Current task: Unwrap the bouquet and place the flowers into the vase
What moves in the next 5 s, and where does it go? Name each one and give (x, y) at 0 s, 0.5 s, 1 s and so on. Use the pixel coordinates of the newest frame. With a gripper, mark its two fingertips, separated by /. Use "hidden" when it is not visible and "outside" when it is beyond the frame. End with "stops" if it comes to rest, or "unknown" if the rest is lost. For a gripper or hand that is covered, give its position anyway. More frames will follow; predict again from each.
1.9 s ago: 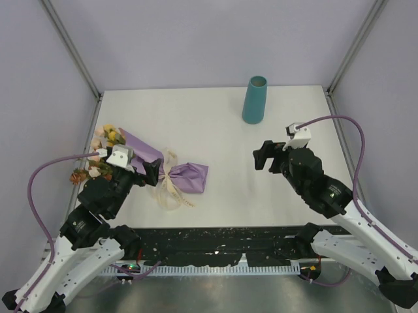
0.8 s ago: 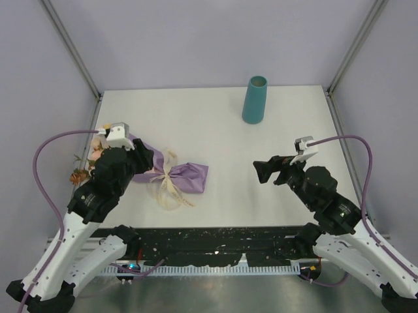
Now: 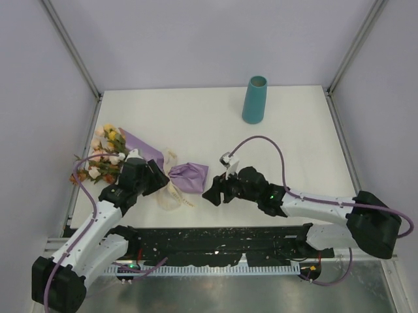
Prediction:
cream printed ribbon: (170, 182) (170, 182) (170, 182) (170, 182) (170, 182) (170, 183) (171, 183) (177, 181) (186, 179) (195, 178) (205, 176)
robot's left gripper: (156, 184)/(167, 178) (154, 187)/(162, 182) (150, 189)/(158, 184) (149, 188)/(158, 182) (145, 179)/(157, 171) (143, 178)/(152, 169) stops
robot's right gripper: (203, 195)/(212, 188) (172, 205)/(178, 198) (180, 202)/(186, 195) (183, 202)/(189, 196) (185, 197)/(185, 197) (187, 190)/(187, 190) (198, 187)/(198, 187) (223, 178)/(223, 178) (250, 168)/(250, 168) (278, 165)/(279, 165) (297, 160)/(297, 160)

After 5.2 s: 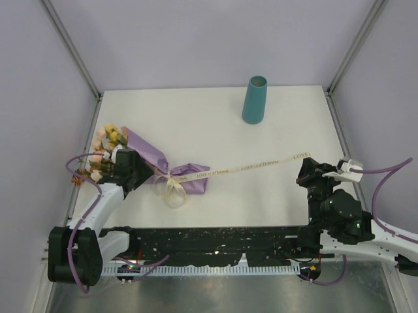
flower bouquet in purple wrapping: (138, 163) (138, 162) (138, 162) (138, 162) (138, 162) (138, 162) (138, 162) (138, 162) (138, 162) (138, 162) (142, 152)
cream printed ribbon: (211, 174) (199, 182) (189, 189) (187, 189) (187, 189) (184, 188) (178, 184) (174, 180) (174, 172) (177, 161) (182, 151)
robot's left gripper: (142, 179)/(151, 171) (140, 171)/(152, 161) (145, 181)/(156, 174) (150, 190)/(158, 184) (159, 186)/(159, 185) (146, 175)/(146, 175) (131, 161)/(131, 161) (109, 143)/(110, 143) (105, 125)/(105, 125) (131, 83)/(132, 83) (146, 76)/(146, 76)
robot's right gripper: (305, 155)/(305, 156) (279, 155)/(279, 155) (232, 175)/(232, 175) (225, 176)/(225, 176) (224, 175)/(225, 175) (226, 175)/(227, 175) (231, 174)/(231, 174) (239, 174)/(239, 174) (255, 166)/(255, 166) (253, 172)/(253, 172) (245, 173)/(250, 172)

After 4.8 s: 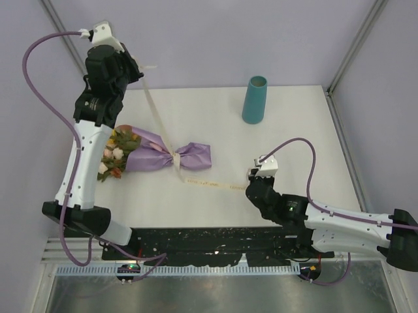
cream printed ribbon: (179, 149) (184, 156) (184, 168) (189, 179) (189, 180) (189, 180) (189, 182) (190, 185) stops
robot's left gripper: (135, 61)/(136, 61) (148, 110)/(149, 110) (126, 148)/(126, 148) (114, 174)/(128, 168) (142, 155)/(157, 151) (157, 168)/(172, 161) (161, 168)/(161, 168) (156, 179)/(156, 179) (160, 181)/(161, 181) (155, 180)/(163, 176) (141, 166)/(151, 159)
robot's right gripper: (252, 174)/(254, 174) (222, 165)/(232, 162) (185, 161)/(195, 158) (178, 170)/(188, 167) (177, 167)/(184, 164) (176, 172)/(181, 170) (186, 179)/(186, 179) (190, 181)/(195, 180) (172, 165)/(181, 164) (166, 165)/(176, 164) (164, 164)/(174, 164)

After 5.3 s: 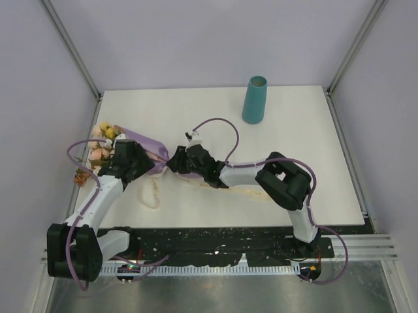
robot's left gripper: (142, 170)/(152, 163) (142, 172)/(152, 165) (142, 174)/(152, 167) (143, 174)/(152, 167) (143, 173)/(153, 166) (143, 175)/(152, 168) (141, 178)/(151, 170) (142, 167)/(156, 157) (151, 168)/(161, 161) (156, 166)/(157, 166) (156, 167)/(157, 166)

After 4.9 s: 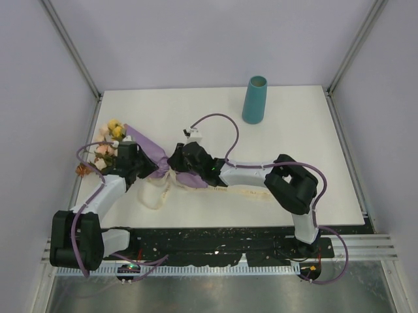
robot's right gripper: (168, 161)/(172, 161) (167, 166)/(172, 166) (170, 167)/(173, 167) (171, 167)/(171, 167) (173, 165)/(173, 165) (174, 165)/(175, 165) (174, 166)/(174, 166) (169, 151)/(169, 151) (165, 164)/(168, 164) (168, 174)/(174, 173) (168, 172)/(171, 171)

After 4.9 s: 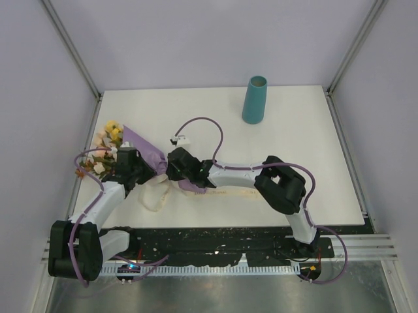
robot's right gripper: (168, 172)/(171, 171) (166, 171)/(170, 171) (168, 171)/(169, 171) (164, 170)/(167, 171) (162, 170)/(165, 170) (163, 166)/(166, 168) (163, 164)/(165, 165) (165, 169)/(169, 168) (164, 171)/(169, 170) (169, 170)/(170, 170) (174, 165)/(174, 165)

